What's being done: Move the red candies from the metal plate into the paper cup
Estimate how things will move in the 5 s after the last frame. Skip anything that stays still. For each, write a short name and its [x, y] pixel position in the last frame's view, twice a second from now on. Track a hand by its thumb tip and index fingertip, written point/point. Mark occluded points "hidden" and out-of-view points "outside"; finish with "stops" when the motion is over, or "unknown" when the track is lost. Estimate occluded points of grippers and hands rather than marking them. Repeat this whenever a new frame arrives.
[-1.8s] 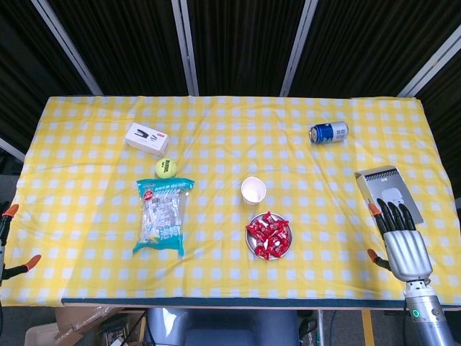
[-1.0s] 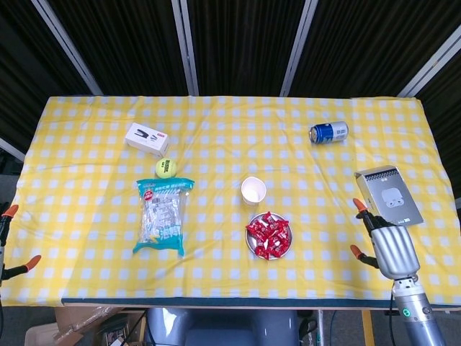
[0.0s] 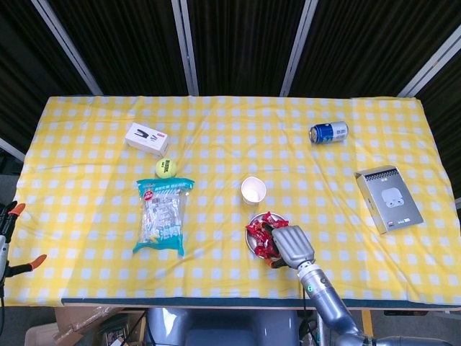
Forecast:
red wrapped candy: [269, 220] [269, 220] [270, 221] [271, 226] [265, 228] [261, 215] [256, 195] [253, 190] [253, 192] stops
right robot hand: [266, 260]/[262, 225] [270, 258]/[265, 222] [273, 256]/[267, 220] [271, 252]/[268, 225] [266, 242]/[264, 224] [261, 219]/[262, 209] [257, 201]/[257, 190] [256, 195]/[255, 181] [253, 197]/[251, 179] [263, 223]/[259, 198] [273, 243]/[270, 213]

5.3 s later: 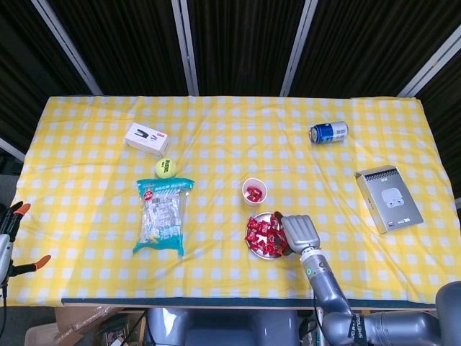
red wrapped candy: [282, 234] [283, 234] [280, 232] [276, 219] [265, 195] [255, 192] [252, 193] stops
right robot hand: [278, 247]/[277, 218] [283, 243]/[282, 224] [279, 238]/[279, 226] [275, 223]/[274, 215] [264, 198]/[264, 192] [257, 192]/[257, 185] [254, 197]/[251, 182] [254, 213]/[250, 188] [262, 242]/[257, 209] [266, 255]/[261, 222] [265, 252]/[259, 223]

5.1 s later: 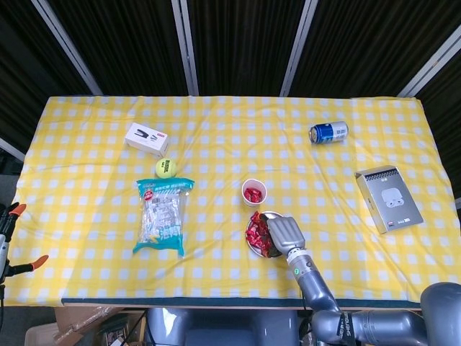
red wrapped candy: [256, 241] [259, 234] [261, 226] [260, 202] [258, 194] stops
red wrapped candy: [265, 249] [274, 250] stops
right robot hand: [264, 252]/[259, 223] [263, 239]/[262, 230] [264, 231]/[263, 222] [262, 207]/[262, 199] [261, 199]/[261, 189] [260, 200]/[259, 187] [256, 206]/[254, 187] [262, 221]/[259, 197] [278, 247]/[275, 218] [277, 251]/[273, 222] [276, 253]/[273, 224]

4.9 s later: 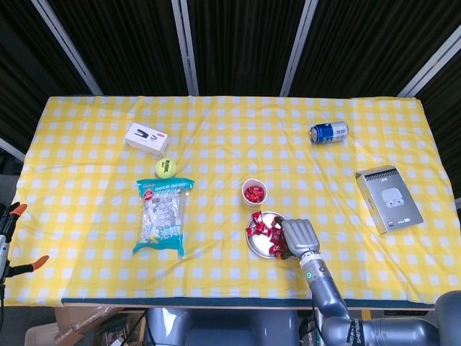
red wrapped candy: [264, 230] [265, 229] [268, 231] [269, 234] [265, 231] [260, 211] [253, 194] stops
red wrapped candy: [276, 235] [274, 235] [276, 235] [277, 233] [276, 229] stops
right robot hand: [277, 252]/[274, 224] [273, 253]/[269, 225] [274, 248]/[272, 228] [274, 241]/[274, 231] [272, 235]/[272, 228] [267, 216]/[266, 209] [261, 198]/[260, 192] [258, 197]/[256, 186] [260, 214]/[257, 196] [269, 240]/[265, 217] [274, 249]/[270, 225]

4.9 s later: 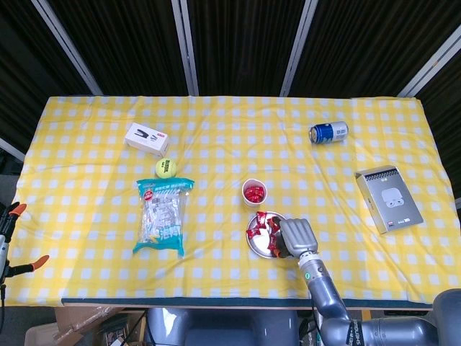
red wrapped candy: [274, 226] [274, 231] [272, 234] [274, 233] [278, 232] [279, 231] [281, 222] [274, 207] [261, 193] [253, 191] [254, 192]
red wrapped candy: [272, 244] [272, 242] [264, 238] [264, 238] [265, 238] [267, 240] stops
right robot hand: [274, 249]/[270, 224] [274, 249]/[271, 227] [271, 237]/[269, 232] [273, 236]/[272, 230] [277, 235]/[275, 229] [278, 233]/[277, 229] [279, 224]/[278, 221] [273, 209]/[272, 205] [260, 195]/[258, 190] [254, 196]/[251, 186] [263, 224]/[260, 204]

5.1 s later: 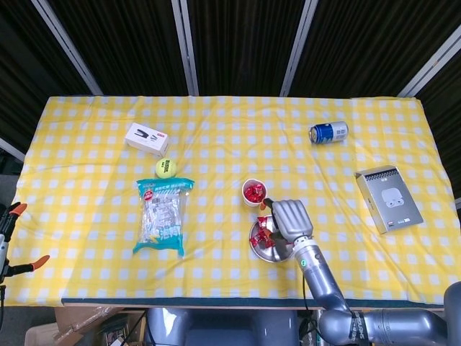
red wrapped candy: [268, 241] [268, 241] [266, 240] [264, 235] [266, 217] [263, 194] [256, 187] [255, 189] [253, 191] [254, 192] [257, 192]
red wrapped candy: [256, 239] [256, 239] [257, 240] [259, 236] [262, 218] [260, 194] [252, 186] [251, 188] [249, 191] stops
right robot hand: [265, 231]/[262, 208] [267, 250]/[264, 226] [263, 247]/[261, 230] [264, 238]/[261, 232] [268, 220]/[263, 215] [265, 196]/[262, 191] [257, 189]/[254, 184] [257, 190]/[254, 186] [254, 195]/[249, 181] [254, 206]/[250, 183] [272, 235]/[267, 214]

